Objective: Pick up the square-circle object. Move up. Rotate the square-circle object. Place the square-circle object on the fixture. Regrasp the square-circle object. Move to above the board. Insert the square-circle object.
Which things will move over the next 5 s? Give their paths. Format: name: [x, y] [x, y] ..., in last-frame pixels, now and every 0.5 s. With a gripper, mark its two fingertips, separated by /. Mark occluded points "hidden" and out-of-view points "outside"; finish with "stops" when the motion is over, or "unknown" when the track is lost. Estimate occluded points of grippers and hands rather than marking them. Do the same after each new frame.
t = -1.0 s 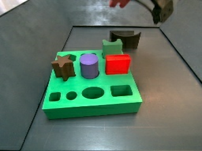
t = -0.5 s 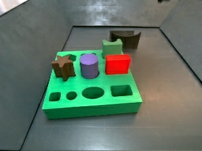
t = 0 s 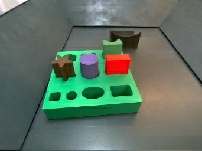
red two-legged square-circle block: hidden hidden hidden hidden hidden [86, 11] [70, 38] [65, 58] [59, 70] [55, 76] [58, 79]
gripper: outside outside outside outside outside outside [80, 37]/[59, 37] [77, 58]/[58, 59] [74, 67]/[56, 68] [63, 76]/[45, 78] [70, 78]/[52, 81]

